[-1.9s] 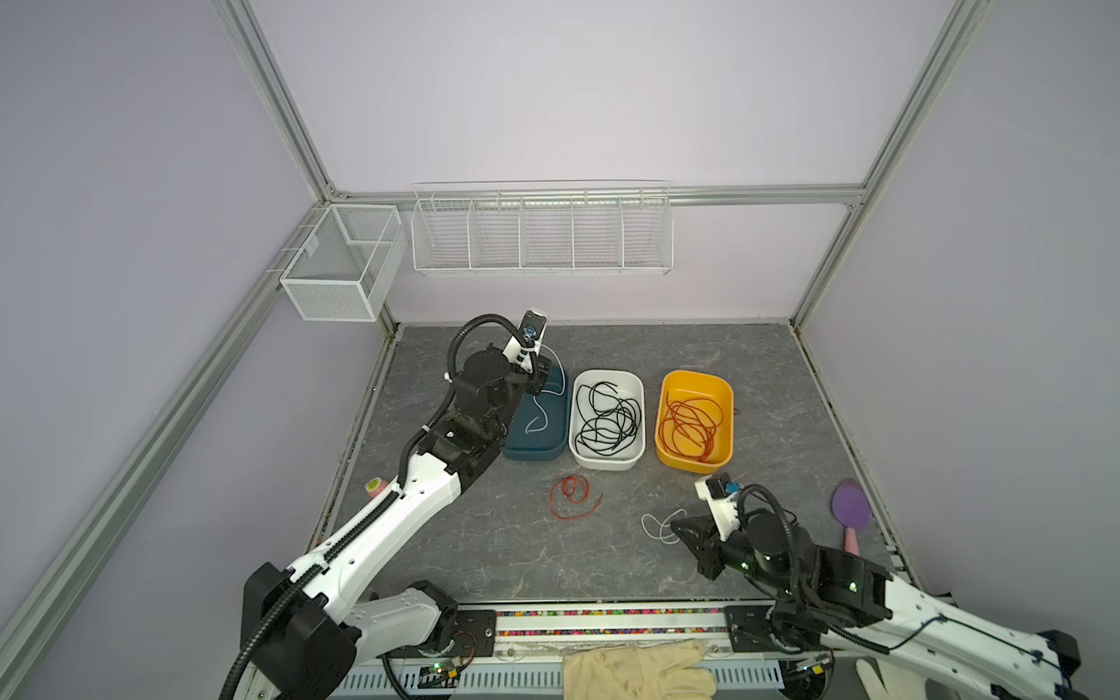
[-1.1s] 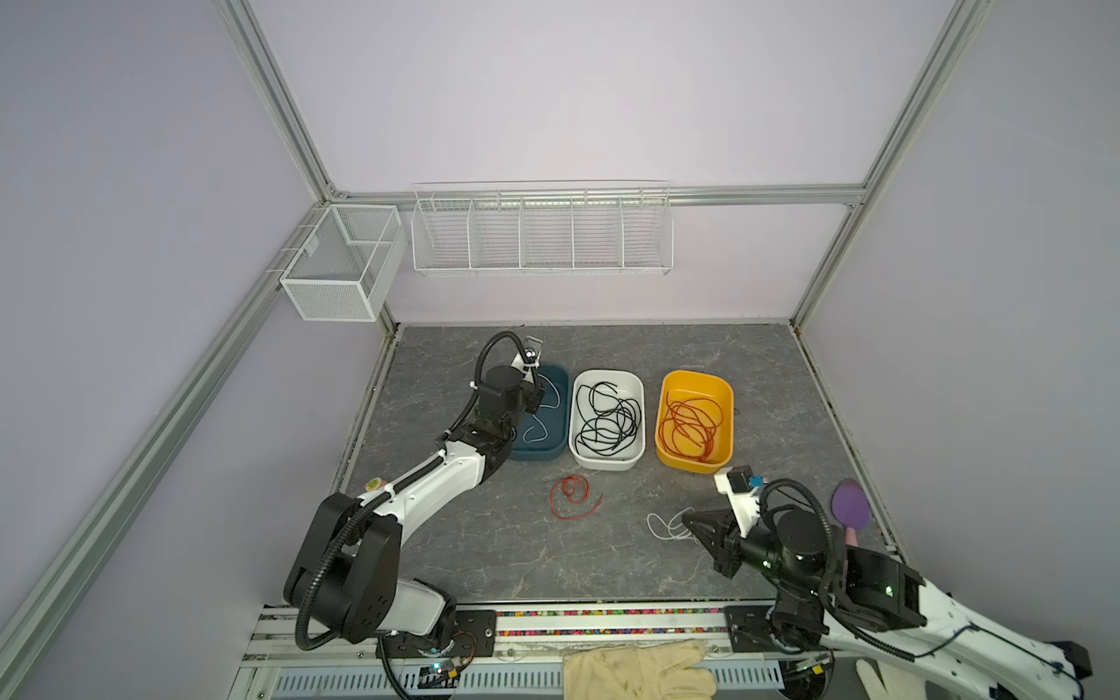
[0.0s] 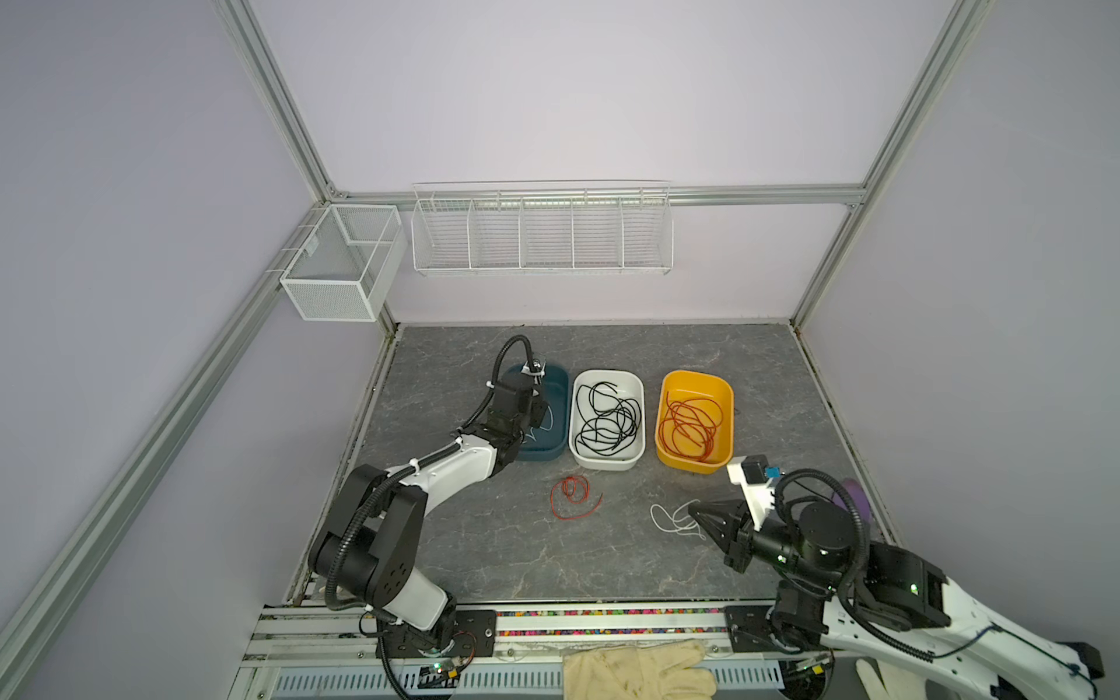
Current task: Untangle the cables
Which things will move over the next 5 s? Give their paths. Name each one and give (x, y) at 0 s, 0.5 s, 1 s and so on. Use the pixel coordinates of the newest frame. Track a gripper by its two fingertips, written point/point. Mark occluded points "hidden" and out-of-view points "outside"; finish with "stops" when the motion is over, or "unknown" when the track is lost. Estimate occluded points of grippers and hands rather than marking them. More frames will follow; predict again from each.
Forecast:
looped white cable: (674, 518) (663, 511) (605, 439) (544, 413) (525, 408) (523, 427) stops
left gripper: (539, 399)/(548, 404) (532, 373)/(541, 385) (487, 402)/(501, 416) (464, 425)/(478, 453) (465, 423)/(478, 453) (467, 425)/(479, 455) (471, 427)/(481, 455) stops
right gripper: (686, 509)/(689, 504) (672, 497)/(675, 492) (611, 439)/(614, 434) (548, 390)/(551, 385) (525, 383)/(529, 378) (521, 392)/(527, 387) (544, 413)/(551, 401) (558, 481)/(571, 495) (563, 485)/(576, 499) (565, 488)/(575, 497) (572, 483)/(579, 486)

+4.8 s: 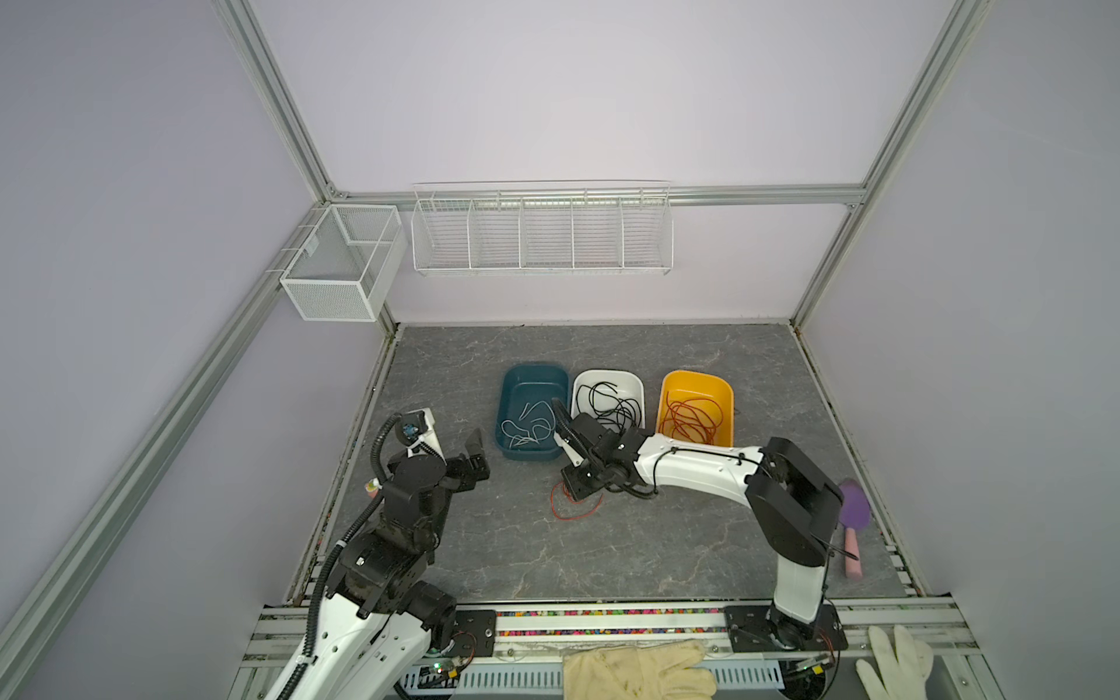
coiled red cable: (576, 497) (580, 482) (617, 450) (670, 423) (695, 417) stops
left gripper: (478, 429)/(485, 457) (479, 430)/(486, 458) (480, 431)/(487, 459) (482, 432)/(488, 459) (483, 433)/(489, 459) (484, 433)/(489, 460) (485, 436)/(492, 460) (478, 427)/(489, 453) (449, 414)/(474, 425) (434, 408)/(464, 412) (436, 406)/(467, 411)
right gripper: (567, 490)/(574, 495) (579, 472)/(585, 471) (621, 438)/(625, 435) (680, 410)/(683, 405) (708, 400)/(710, 391) (708, 392)/(707, 381) (714, 390)/(709, 367) (744, 432)/(746, 401) (759, 450)/(766, 415) (764, 459)/(775, 420) (765, 462)/(777, 422)

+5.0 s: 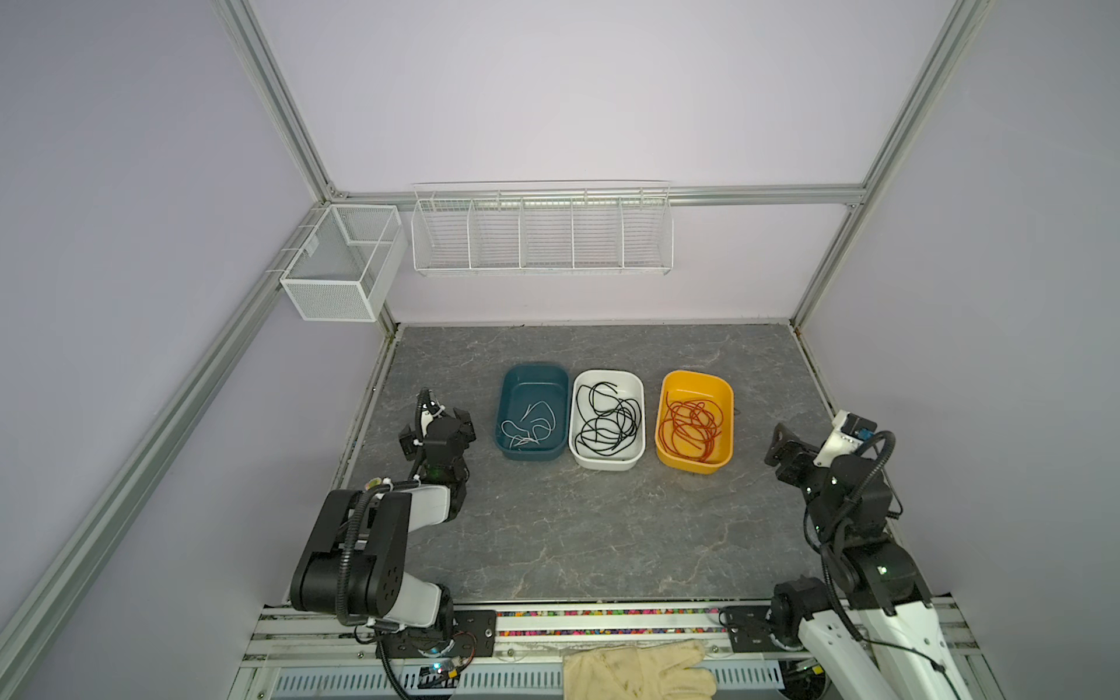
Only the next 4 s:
right gripper: (765, 462)/(777, 422) (753, 452)/(766, 417) (748, 447)/(760, 416) (745, 444)/(755, 415) (737, 445)/(744, 418) (732, 443)/(736, 419) stops

